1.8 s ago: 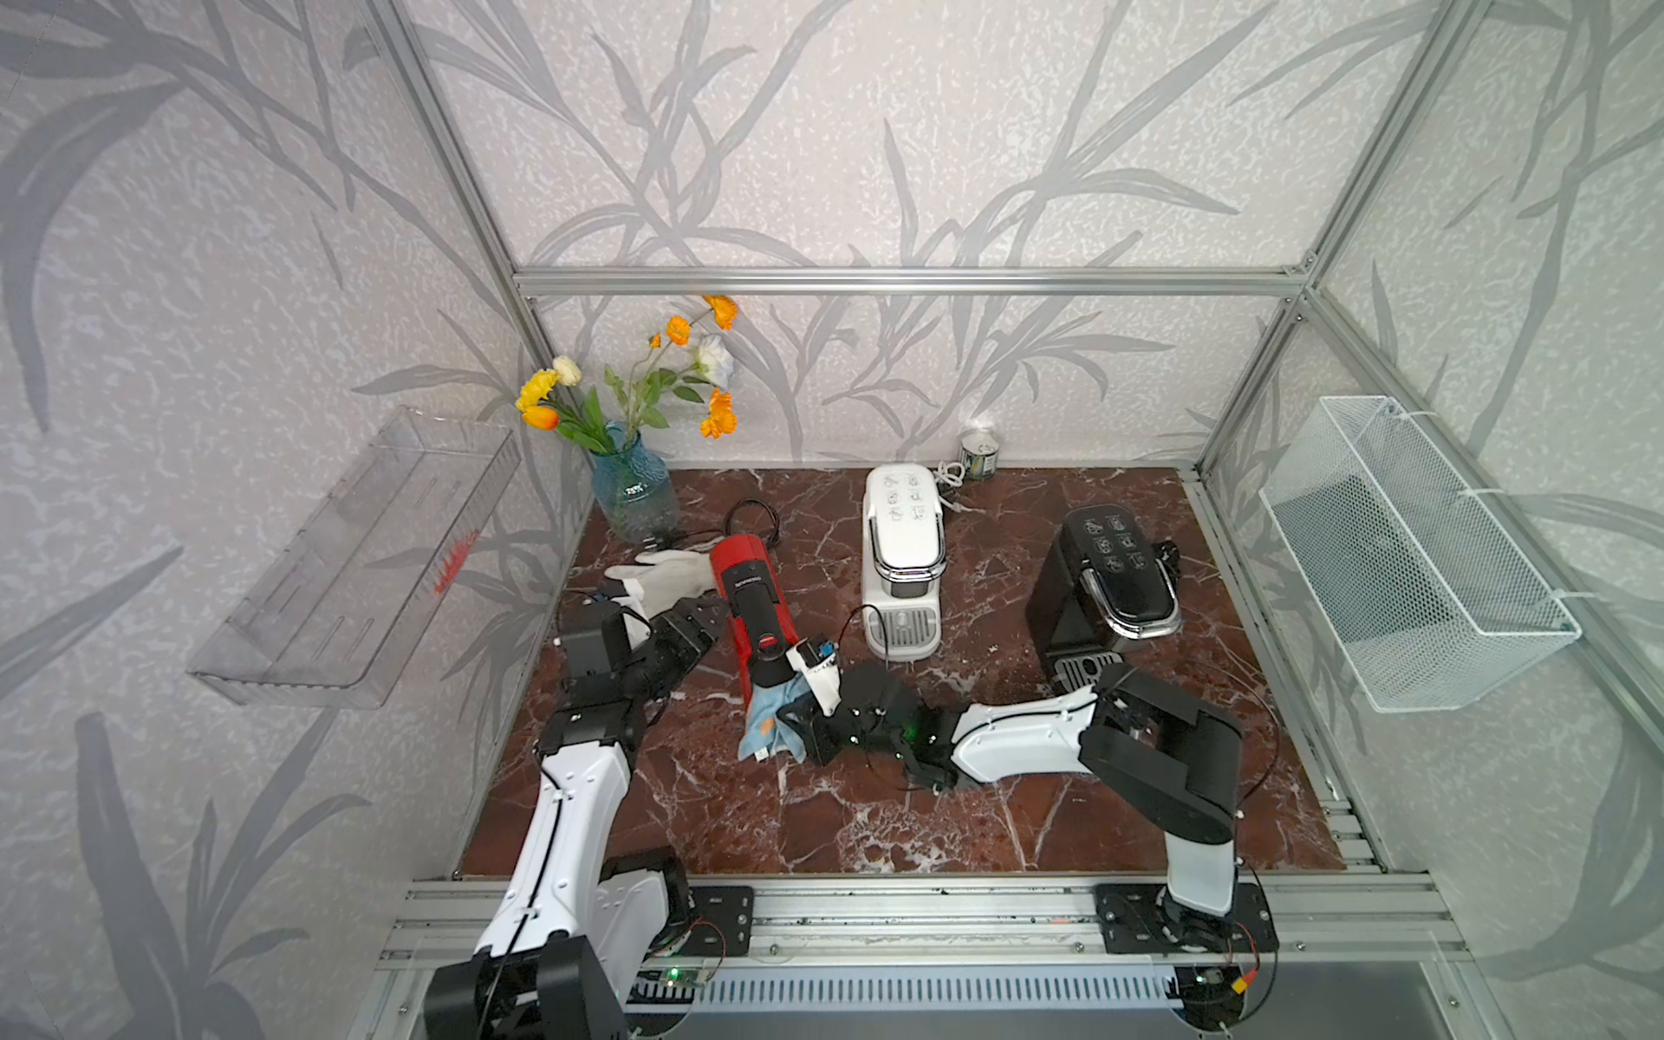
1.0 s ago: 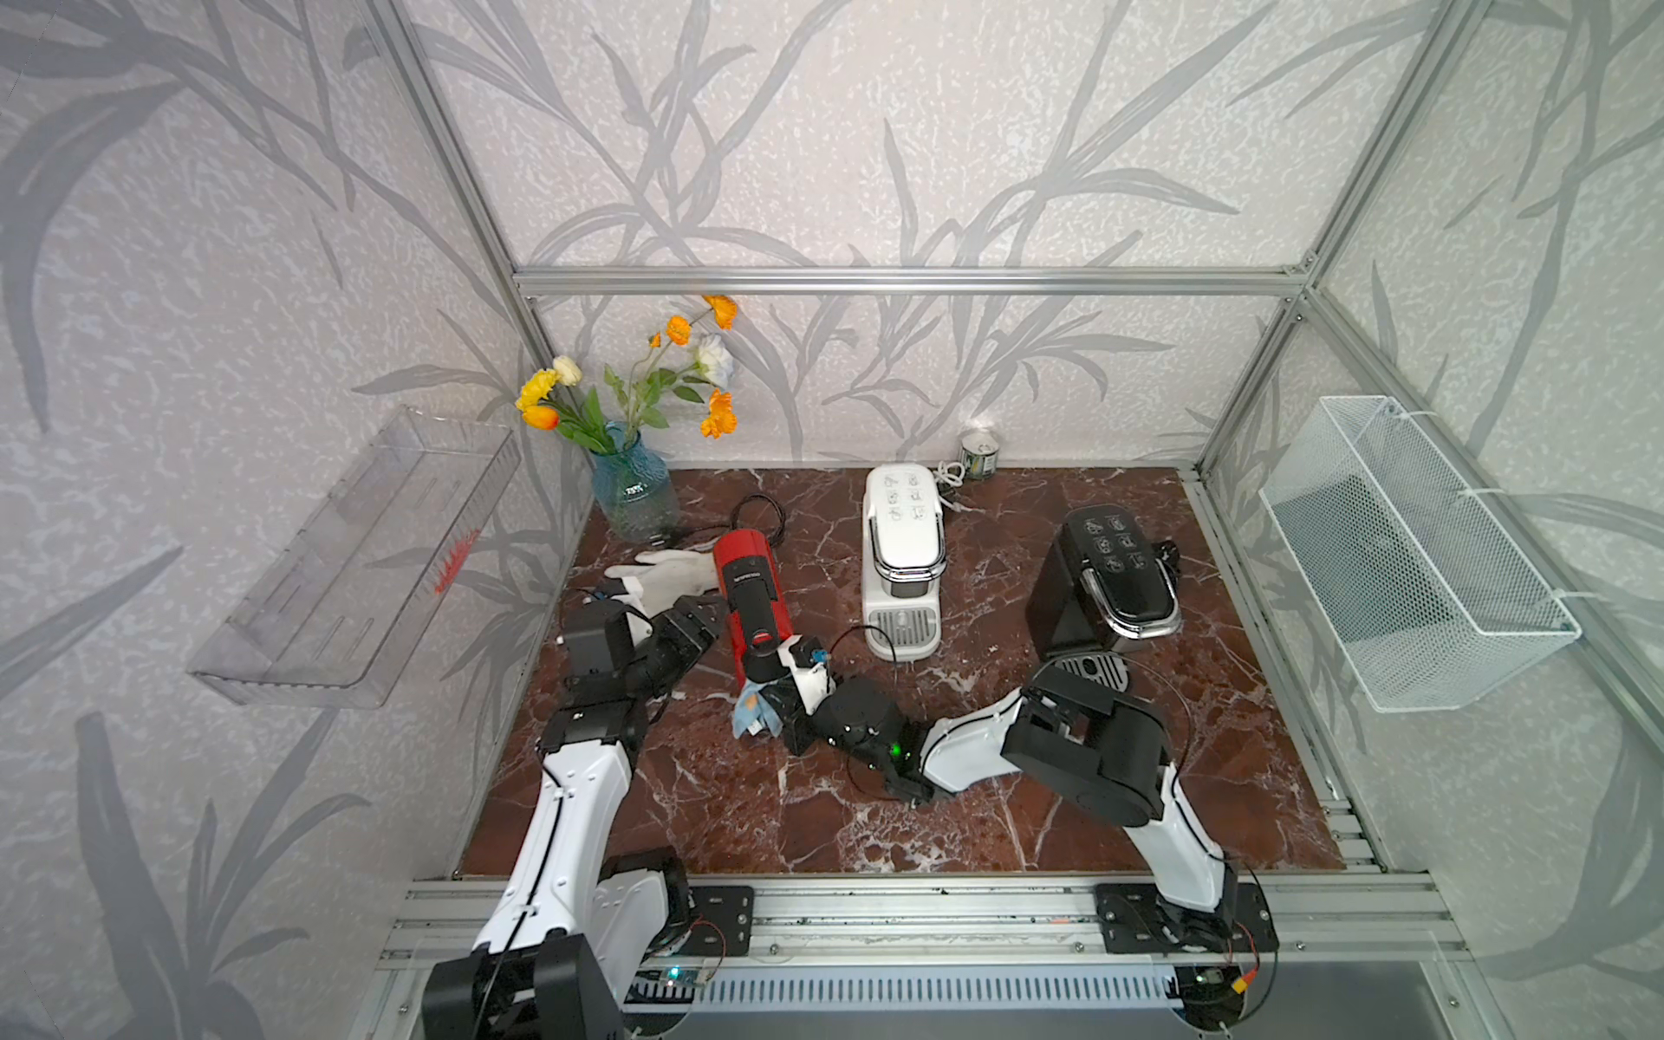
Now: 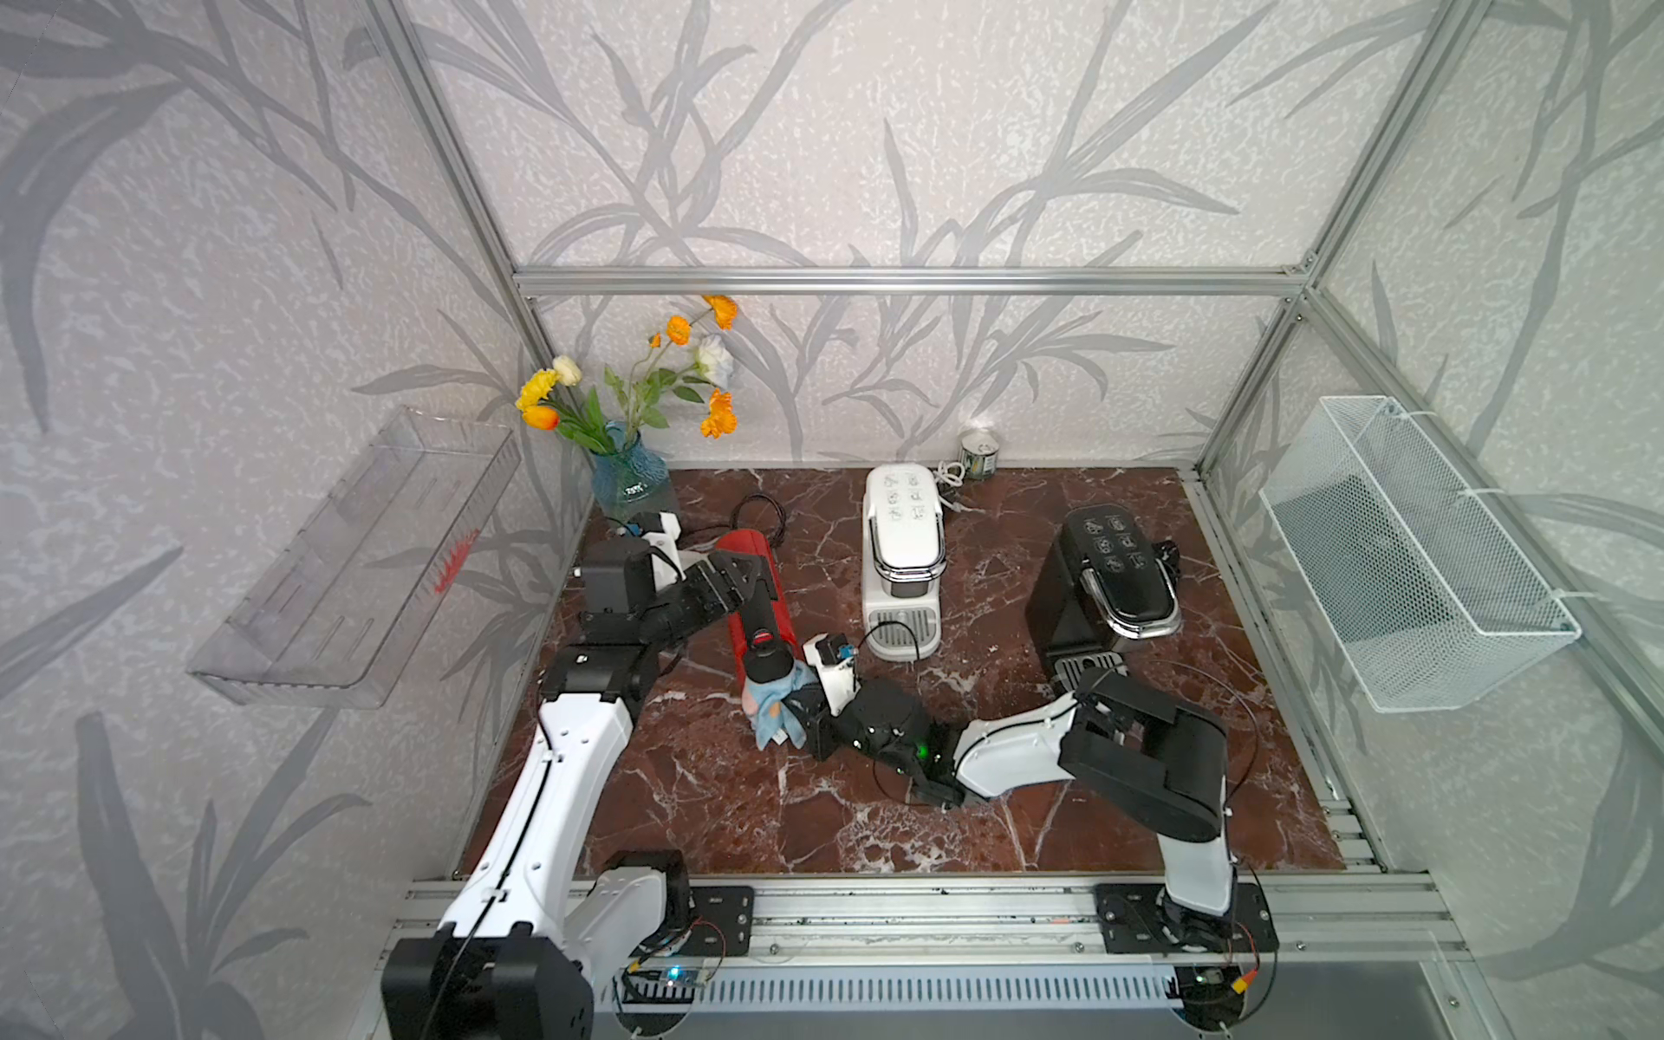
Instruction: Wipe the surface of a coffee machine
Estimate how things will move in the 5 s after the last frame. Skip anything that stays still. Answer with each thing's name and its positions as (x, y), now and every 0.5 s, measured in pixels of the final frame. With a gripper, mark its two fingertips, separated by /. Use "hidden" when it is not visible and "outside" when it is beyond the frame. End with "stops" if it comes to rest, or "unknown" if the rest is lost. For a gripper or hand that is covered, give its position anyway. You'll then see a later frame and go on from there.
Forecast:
light blue cloth: (777, 707) (767, 702) (770, 702) (776, 704) (767, 698) (760, 696) (784, 699) (840, 686) (936, 660) (933, 643) (895, 616)
robot's left gripper: (723, 581)/(757, 560) (725, 595)/(761, 575) (723, 597)/(759, 577) (723, 598)/(758, 578) (723, 598)/(758, 578) (723, 598)/(758, 578) (723, 608)/(758, 588) (723, 609)/(758, 589) (715, 577)/(757, 562) (809, 559)/(850, 552) (856, 494)/(897, 487)
robot's right gripper: (783, 691)/(787, 689) (767, 678)/(771, 676) (771, 680)/(775, 678) (807, 705)/(810, 703) (770, 677)/(774, 675) (758, 666)/(761, 664) (792, 696)/(796, 695) (851, 695)/(854, 693) (946, 669)/(950, 667) (938, 646)/(941, 645) (908, 611)/(910, 610)

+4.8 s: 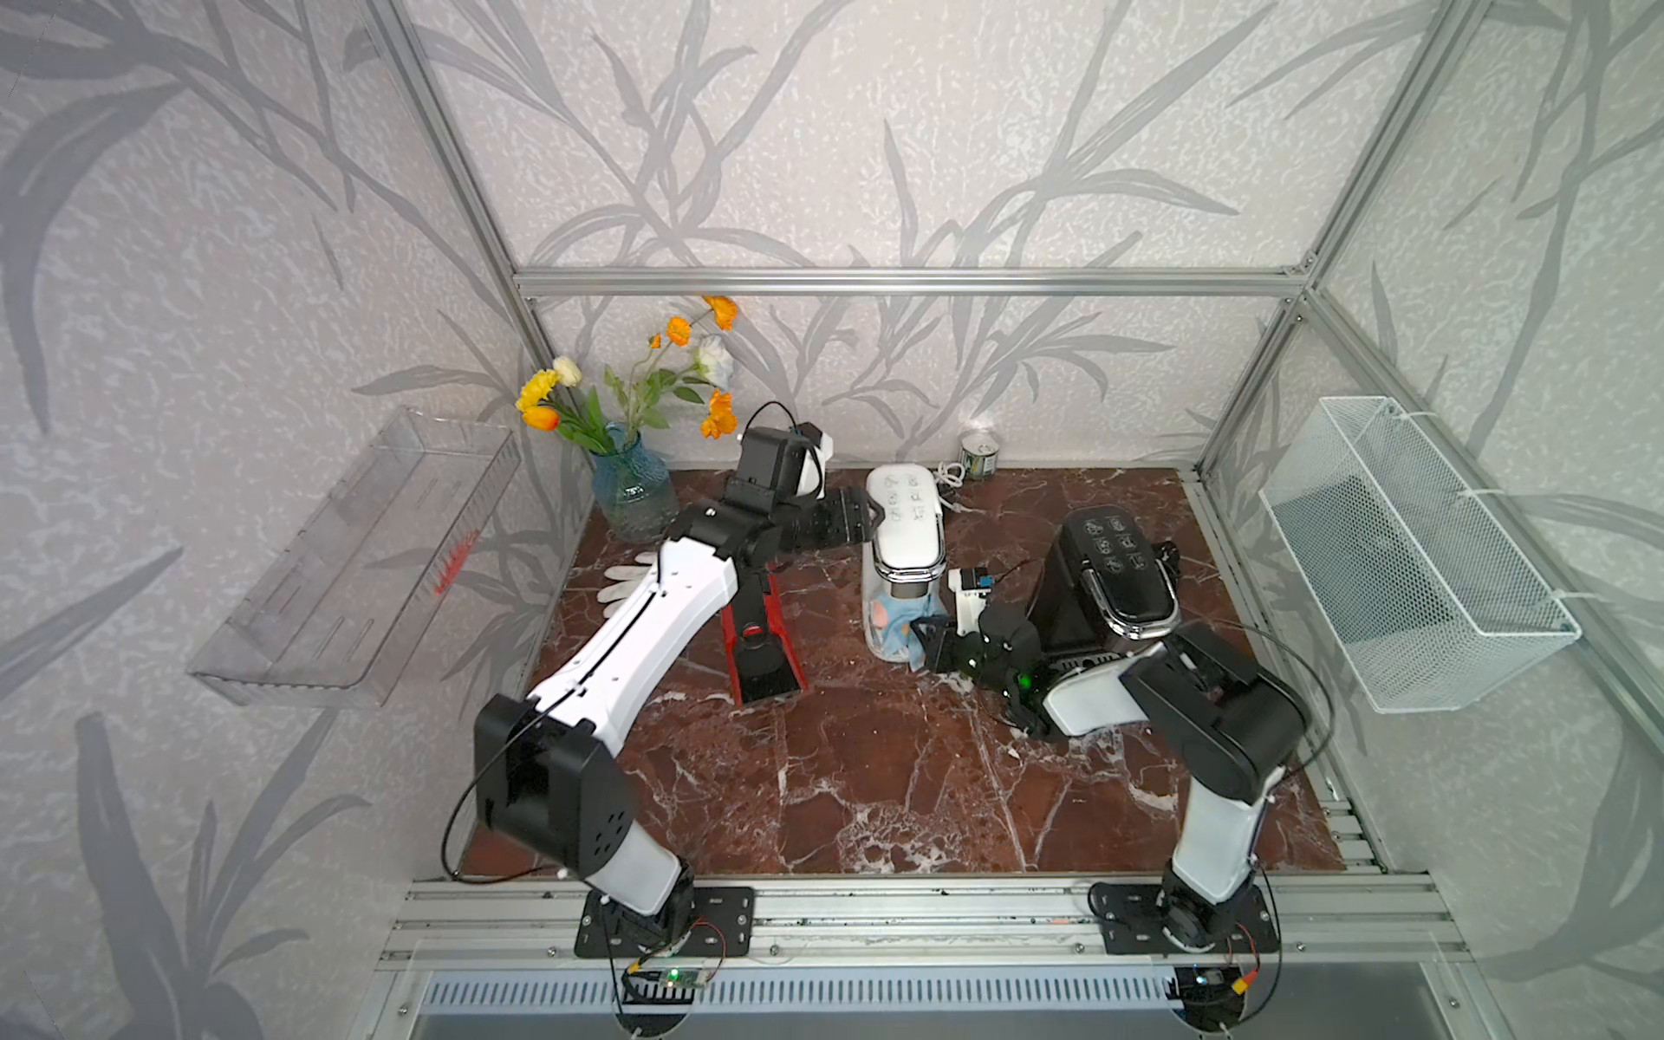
light blue cloth: (902, 624) (885, 603) (868, 582) (897, 601) (957, 549) (950, 550) (944, 550) (940, 550) (946, 541) (952, 533) (1003, 520)
robot's left gripper: (839, 518)/(881, 511) (874, 505)/(915, 500) (875, 517)/(913, 512) (875, 522)/(914, 517) stops
robot's right gripper: (913, 619)/(916, 619) (898, 595)/(901, 594) (881, 575)/(883, 575) (902, 580)/(905, 580) (957, 553)/(960, 553) (946, 488)/(950, 488) (931, 505)/(934, 505) (925, 568)/(928, 568) (896, 600)/(899, 600) (928, 566)/(932, 565) (985, 516)/(989, 516)

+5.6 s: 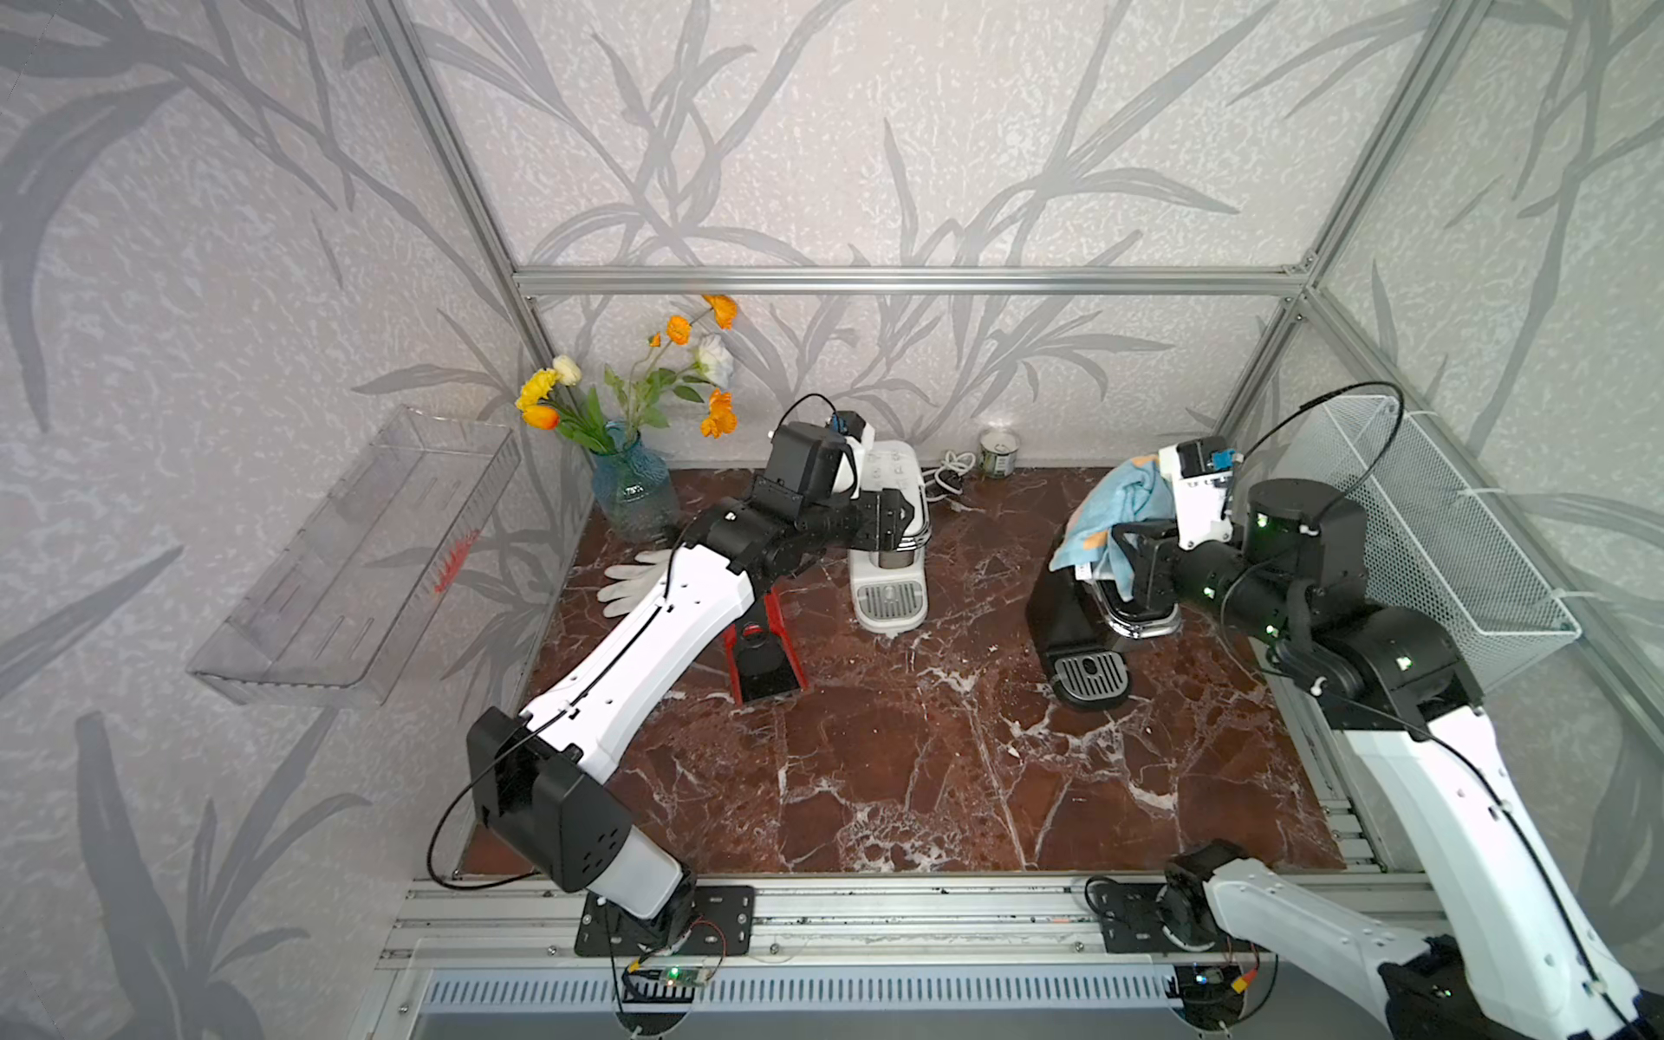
light blue cloth: (1113, 520) (1152, 598) (1123, 593) (1107, 535) (1137, 516) (1129, 515) (1116, 538) (1122, 553) (1130, 571) (1106, 605) (1083, 635)
black coffee machine: (1100, 601) (1100, 601) (1100, 601) (1100, 601) (1100, 601) (1096, 601) (1066, 591) (1054, 586) stops
robot's left gripper: (869, 507)/(915, 512) (985, 533)/(1030, 551) (1015, 587)/(1056, 599) (1030, 604)/(1068, 612) (1035, 612)/(1073, 616) (1033, 607)/(1072, 612) (1001, 579)/(1040, 582) stops
robot's right gripper: (1112, 526)/(1117, 525) (1168, 604)/(1174, 603) (1118, 582)/(1123, 582) (1080, 522)/(1084, 522) (1129, 513)/(1133, 514) (1114, 515)/(1116, 516) (1105, 546)/(1107, 548) (1121, 538)/(1123, 540) (1123, 567)/(1125, 569) (1091, 604)/(1094, 606) (1077, 625)/(1080, 626)

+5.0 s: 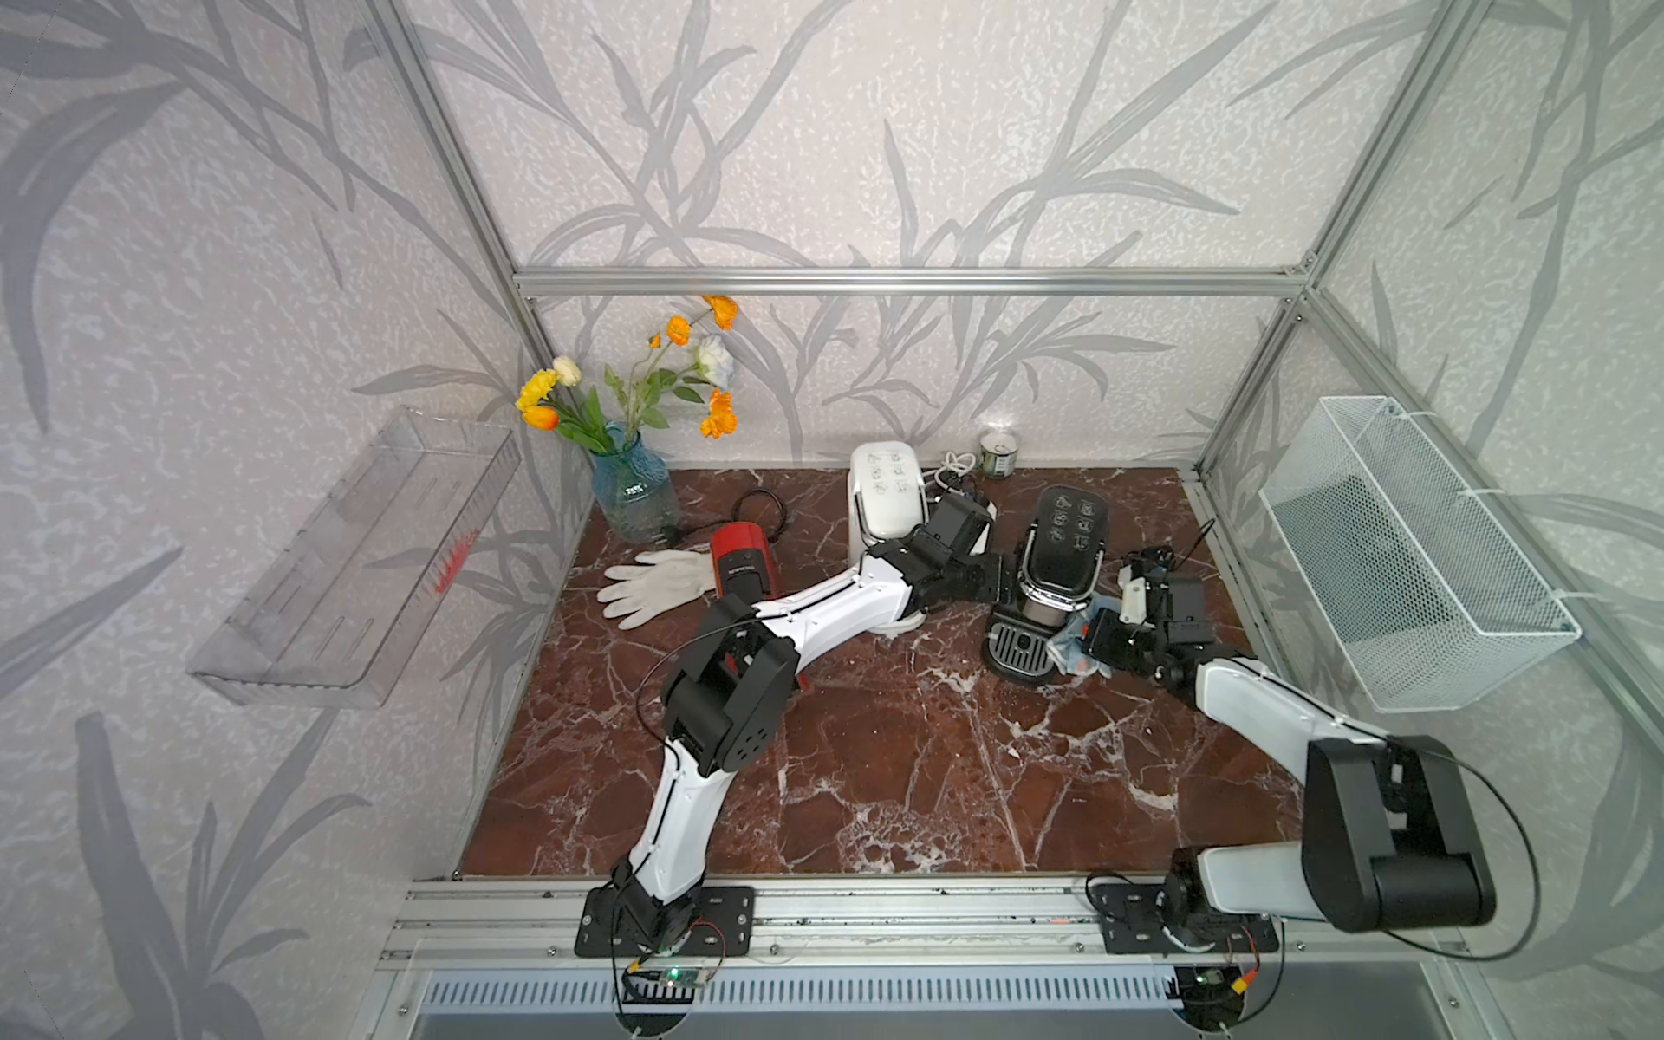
light blue cloth: (1082, 637) (1050, 637) (1058, 640) (1044, 659) (1028, 655) (1084, 655) (1121, 643) (1129, 609) (1085, 617) (1059, 622) (1011, 588)
robot's left gripper: (988, 578)/(1028, 581) (1000, 586)/(1040, 590) (1009, 594)/(1047, 599) (1008, 600)/(1047, 605) (1002, 600)/(1041, 605) (1003, 600)/(1043, 605) (998, 594)/(1038, 601) (1013, 569)/(1053, 579) (1061, 591)/(1092, 594) (1101, 594)/(1106, 594) (1036, 554)/(1042, 553)
robot's right gripper: (1074, 627)/(1078, 629) (1057, 619)/(1059, 620) (1061, 621)/(1064, 623) (1051, 649)/(1054, 650) (1014, 645)/(1016, 646) (1080, 649)/(1082, 651) (1126, 633)/(1130, 635) (1122, 622)/(1125, 621) (1086, 627)/(1088, 625) (1058, 635)/(1059, 632) (1075, 625)/(1097, 619)

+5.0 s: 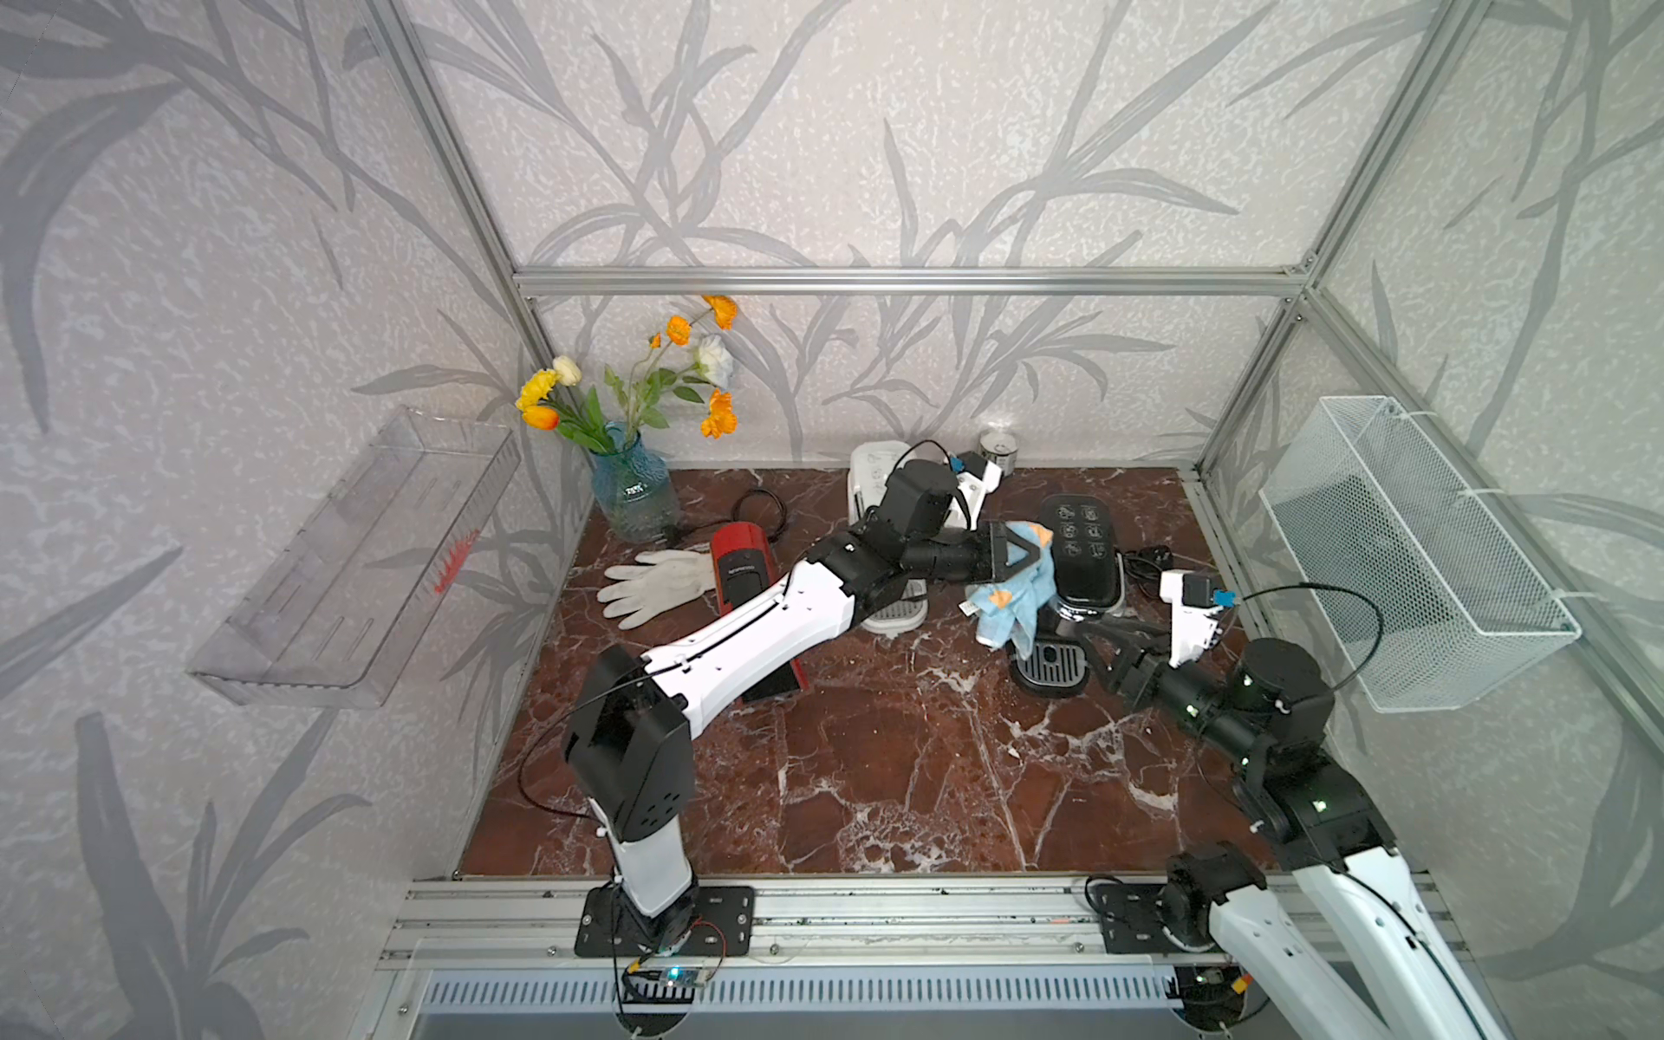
light blue cloth: (1011, 588) (1004, 523) (993, 588) (989, 620) (978, 668) (939, 712) (915, 716) stops
robot's left gripper: (1036, 554)/(1042, 553) (1022, 484)/(1029, 485) (1018, 548)/(1024, 548) (1012, 578)/(1018, 578) (1007, 630)/(1013, 631) (945, 691)/(951, 694) (899, 662)/(954, 697) (691, 600)/(770, 597) (603, 664)/(666, 622) (593, 667)/(654, 629) (618, 624)/(678, 600)
robot's right gripper: (1075, 625)/(1097, 619) (1094, 626)/(1122, 624) (1096, 629)/(1124, 627) (1096, 627)/(1124, 625) (1096, 627)/(1124, 625) (1090, 633)/(1117, 632) (1087, 643)/(1115, 643) (1119, 658)/(1153, 667) (1156, 661)/(1208, 684) (1150, 642)/(1217, 669) (1105, 612)/(1169, 621)

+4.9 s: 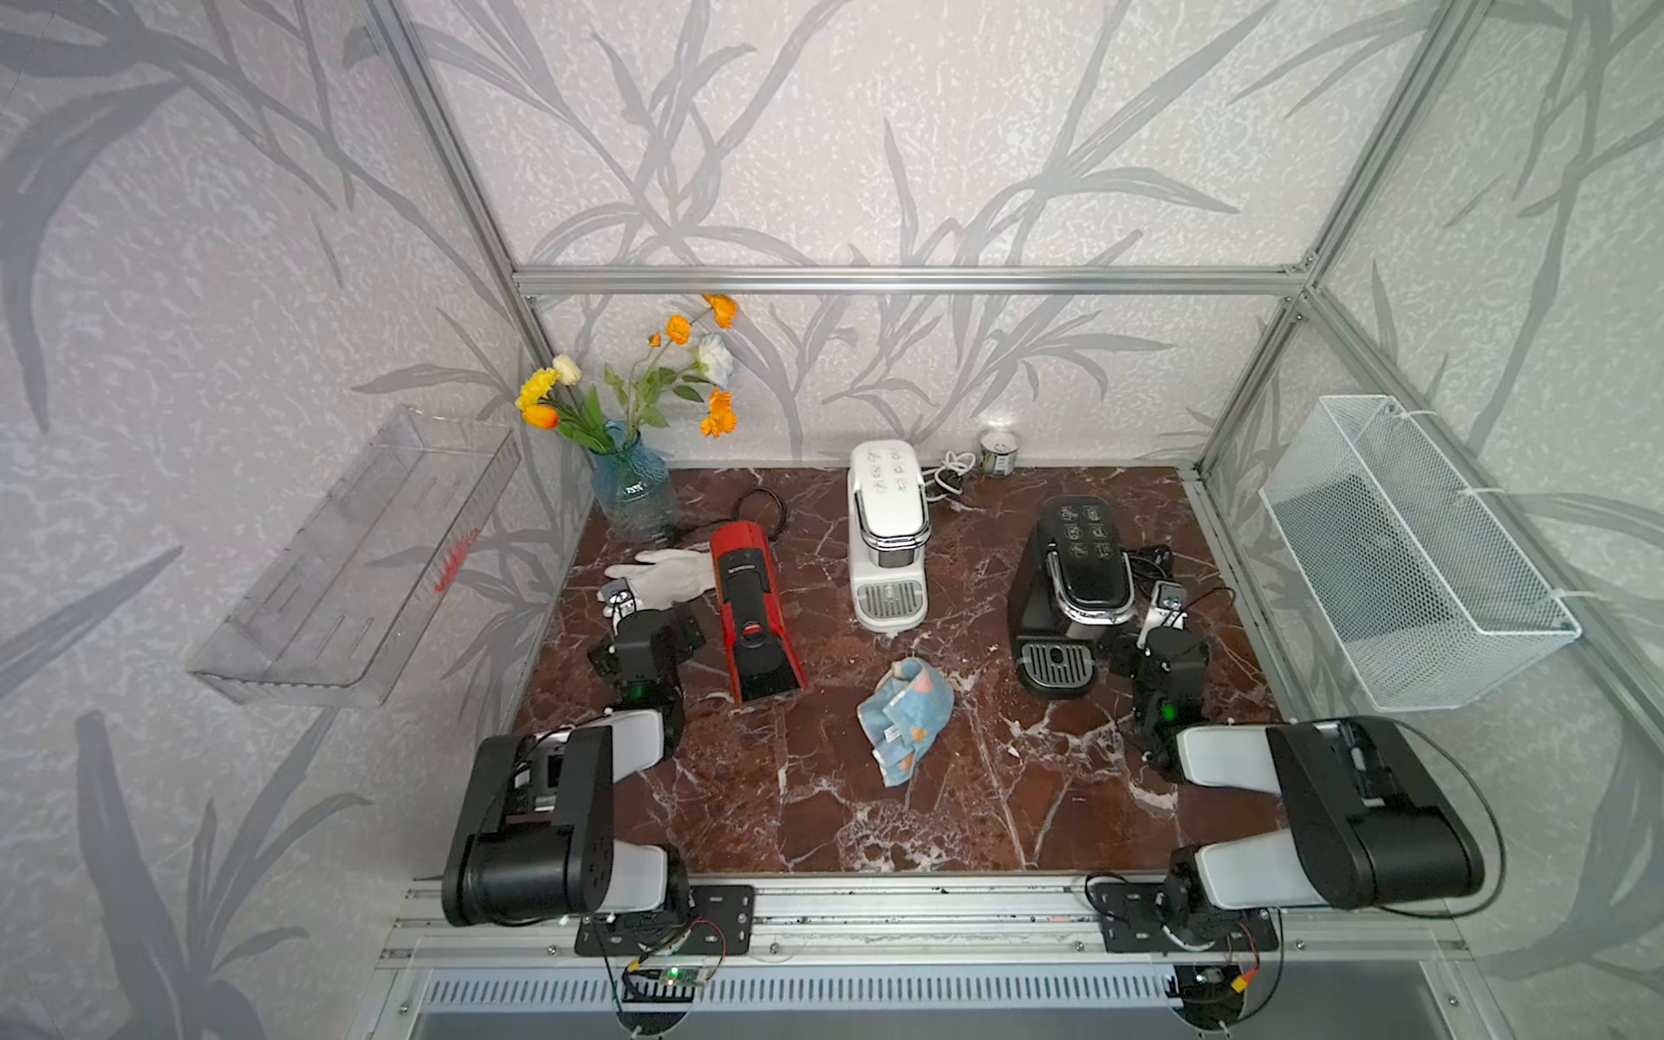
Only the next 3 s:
black coffee machine: (1071, 593) (1049, 589) (1037, 582) (1032, 577) stops
robot's left gripper: (614, 630)/(675, 605) (647, 610)/(708, 600) stops
robot's right gripper: (1114, 612)/(1179, 624) (1085, 606)/(1147, 606) (1072, 604)/(1133, 597) stops

